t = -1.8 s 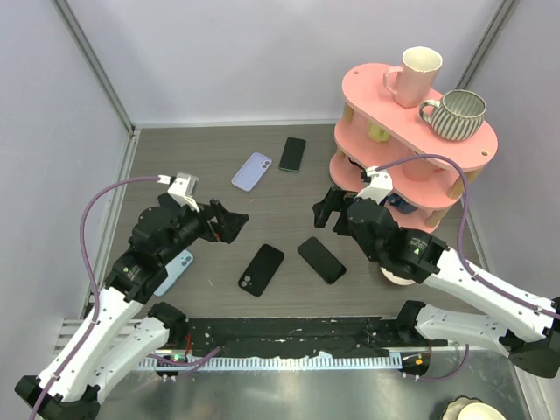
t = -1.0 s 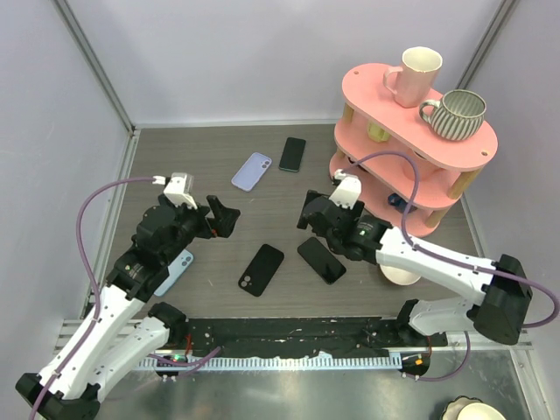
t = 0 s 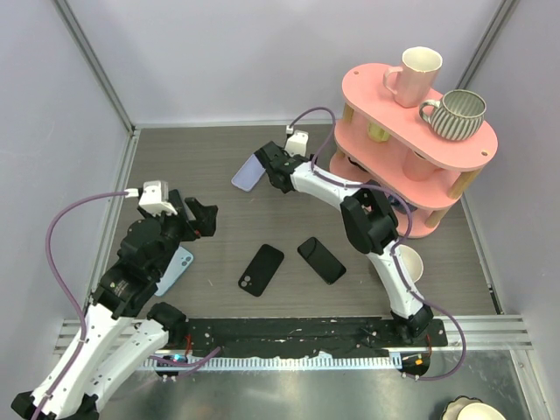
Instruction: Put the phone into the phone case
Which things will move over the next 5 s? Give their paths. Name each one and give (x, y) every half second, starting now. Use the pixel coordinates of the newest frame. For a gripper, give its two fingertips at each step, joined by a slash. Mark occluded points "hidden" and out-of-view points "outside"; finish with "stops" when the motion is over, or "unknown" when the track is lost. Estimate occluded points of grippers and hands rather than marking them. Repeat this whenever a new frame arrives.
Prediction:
black phone with teal edge: hidden (292, 154) (292, 154) (292, 154) (292, 154) hidden (289, 207) (288, 213) (283, 220) (279, 225) (274, 227)
robot's left gripper: (185, 208)/(216, 205) (186, 208)/(217, 206) (184, 209)/(215, 206) (183, 208)/(215, 206) (184, 208)/(215, 206) (184, 208)/(216, 206) (185, 209)/(217, 206) (221, 226)/(246, 216) (238, 237)/(254, 221) (249, 230)/(263, 213) (253, 230)/(265, 214)
robot's right gripper: (284, 171)/(309, 177) (275, 168)/(301, 172) (279, 169)/(304, 174) (280, 165)/(304, 171) (282, 165)/(302, 168) (289, 185)/(311, 185) (290, 226)/(313, 222) (286, 226)/(308, 220) (282, 233)/(304, 227) (280, 237)/(301, 228) (276, 238)/(296, 230)

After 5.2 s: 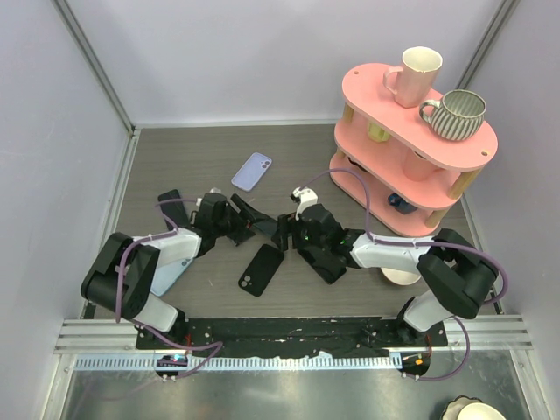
black phone with teal edge: (272, 228) (272, 223) (279, 227) (285, 238) (282, 259) (284, 262) (286, 264) (294, 253) (299, 248) (304, 246) (310, 244)
robot's left gripper: (254, 232)/(265, 216) (265, 222)/(266, 220) (273, 222)/(274, 221) (282, 232)/(283, 232) (280, 254)/(281, 254) (281, 261)/(281, 261) (273, 233)/(284, 243) (219, 182)/(237, 179) (225, 171)/(241, 170) (231, 175)/(244, 174) (236, 192)/(240, 191)
robot's right gripper: (274, 238)/(294, 231) (274, 240)/(294, 234) (277, 233)/(300, 223) (297, 197)/(314, 185) (294, 225)/(298, 217) (285, 250)/(287, 246) (290, 250)/(291, 248) (303, 239)/(305, 238) (311, 236)/(313, 235) (317, 236)/(318, 234) (322, 232)/(323, 231)

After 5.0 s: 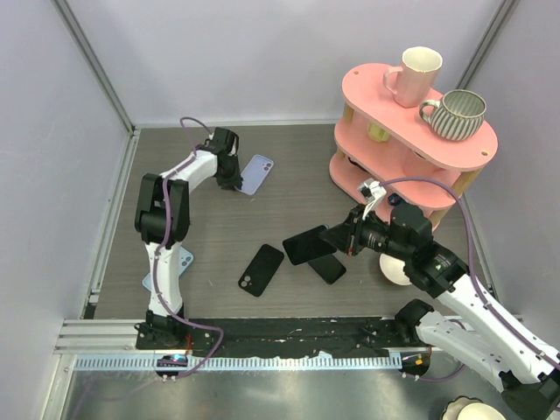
black phone with teal edge: (310, 244) (315, 239) (319, 235) (319, 238) (319, 239) (319, 237) (314, 228) (304, 217) (293, 209) (291, 210) (300, 206)
lavender phone case: (255, 175) (262, 198) (265, 207) stops
robot's left gripper: (235, 189)/(240, 188) (238, 224)/(252, 217) (247, 183)/(260, 185) (248, 200)/(259, 202) (257, 202)/(257, 202) (253, 211)/(256, 208) (242, 214)/(259, 198) (239, 184)/(248, 178) (243, 206)/(249, 202) (238, 204)/(245, 199) (235, 188)/(244, 183)
robot's right gripper: (321, 234)/(323, 233) (327, 227)/(329, 226) (332, 227)/(334, 226) (332, 229)/(334, 228) (332, 230)/(333, 229) (332, 228)/(333, 228) (327, 222)/(329, 223) (313, 213)/(314, 214) (304, 201)/(305, 202) (300, 209)/(301, 210) (310, 201)/(311, 202)

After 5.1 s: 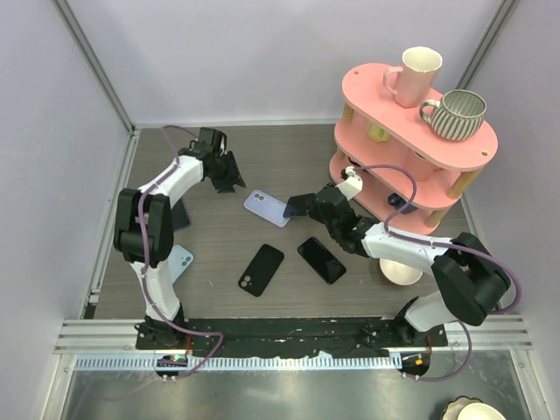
black phone with teal edge: (301, 205) (280, 202) (279, 200) (276, 202) (273, 202) (272, 204) (270, 206) stops
robot's left gripper: (235, 190)/(245, 185) (241, 202)/(248, 198) (246, 202)/(254, 197) (239, 196)/(250, 189) (246, 199)/(255, 191) stops
robot's right gripper: (309, 200)/(311, 201) (293, 196)/(294, 197) (291, 196)/(292, 197) (288, 198)/(290, 199) (286, 199)/(288, 201) (285, 202)/(289, 206) (283, 201)/(287, 206) (282, 206)/(291, 214) (285, 209)/(295, 217) stops

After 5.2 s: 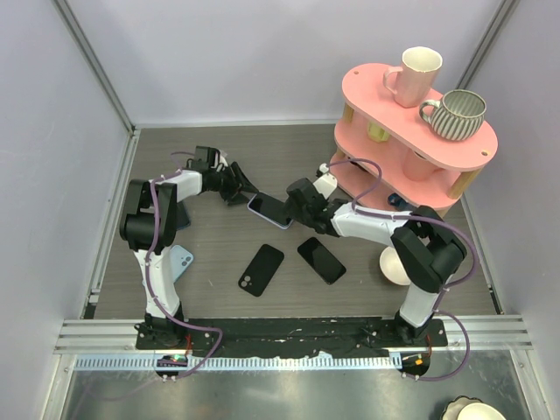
robot's left gripper: (250, 200)/(258, 192) (252, 198)/(260, 191) (258, 202)/(266, 196) (251, 202)/(261, 196) (246, 205)/(256, 199) (250, 206)/(259, 201) (249, 209)/(261, 202) (248, 198)/(260, 192) (253, 198)/(264, 192) (260, 195)/(270, 190) (264, 197)/(273, 191)
robot's right gripper: (286, 206)/(300, 214) (288, 201)/(292, 202) (288, 209)/(291, 210) (294, 199)/(308, 202) (285, 209)/(297, 210) (279, 211)/(289, 213) (280, 211)/(290, 214) (288, 215)/(297, 218) (289, 226)/(295, 228) (282, 227)/(286, 229) (277, 219)/(281, 221)

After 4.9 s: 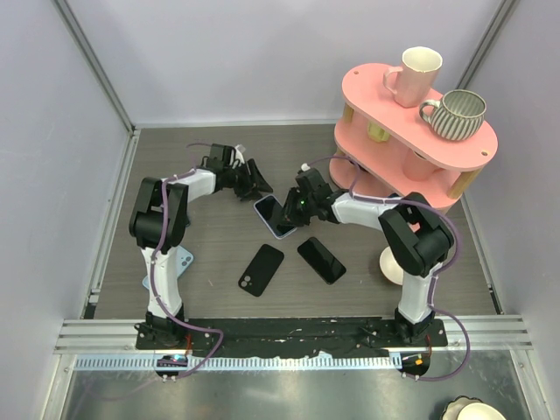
black phone with teal edge: (276, 216) (277, 217) (277, 217) (275, 217) (274, 217) (273, 216) (279, 208) (278, 189) stops
lavender phone case: (276, 217) (277, 217) (277, 218) (275, 218) (275, 218) (274, 217) (280, 208) (278, 189) stops
robot's left gripper: (263, 197)/(273, 190) (247, 194)/(258, 187) (253, 212)/(263, 206) (259, 212)/(265, 208) (262, 212)/(265, 209) (263, 212)/(266, 209) (249, 195)/(258, 185) (261, 196)/(267, 187) (273, 191)/(274, 190) stops
robot's right gripper: (277, 222)/(282, 223) (288, 202)/(301, 205) (290, 215)/(304, 218) (279, 219)/(291, 221) (272, 214)/(283, 218) (275, 215)/(277, 216) (280, 208)/(282, 210) (280, 185)/(281, 187) (275, 189)/(276, 191) (278, 201)/(280, 205) (280, 208)/(280, 209)

